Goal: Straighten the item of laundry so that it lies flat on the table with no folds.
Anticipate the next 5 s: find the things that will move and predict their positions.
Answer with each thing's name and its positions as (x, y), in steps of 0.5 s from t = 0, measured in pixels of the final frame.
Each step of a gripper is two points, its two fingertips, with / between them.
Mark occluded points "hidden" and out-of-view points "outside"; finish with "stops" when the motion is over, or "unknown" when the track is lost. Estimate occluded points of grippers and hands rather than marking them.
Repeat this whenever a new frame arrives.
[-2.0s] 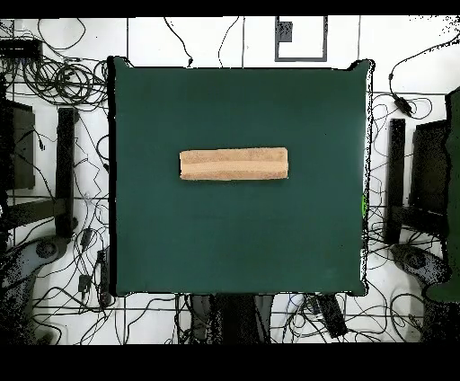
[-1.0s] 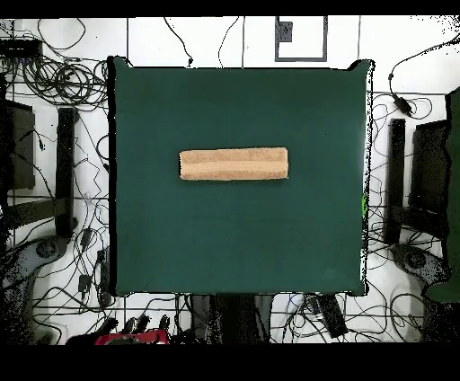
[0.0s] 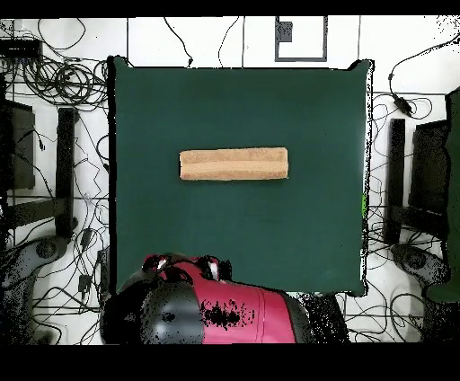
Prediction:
gripper: (185, 256)/(205, 258) (192, 234)/(210, 236) (197, 213)/(213, 214) (201, 208)/(216, 209) (209, 201)/(223, 202) (218, 200)/(232, 200) (210, 195)/(223, 192) (193, 186)/(205, 181) (180, 183)/(192, 175) (181, 191)/(192, 182) (182, 199)/(192, 190)

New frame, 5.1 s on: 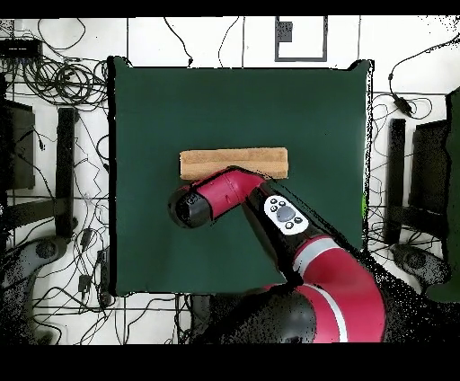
gripper: (182, 198)/(192, 190) (182, 198)/(192, 189) (183, 197)/(194, 188) (193, 199)/(204, 192) (199, 189)/(211, 182) (198, 184)/(210, 176) stops

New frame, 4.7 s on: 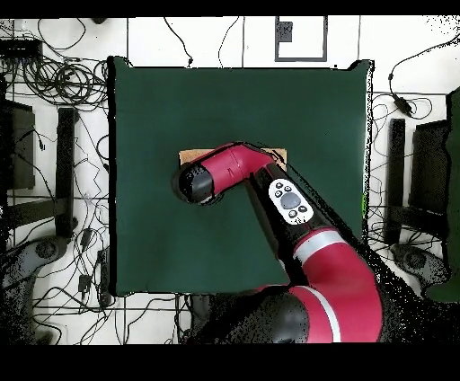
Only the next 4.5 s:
gripper: (197, 184)/(207, 175) (197, 183)/(207, 175) (196, 183)/(207, 175) (197, 182)/(207, 175) (205, 178)/(205, 178) (205, 179)/(205, 179) (204, 177)/(204, 177) (201, 179)/(201, 179) stops

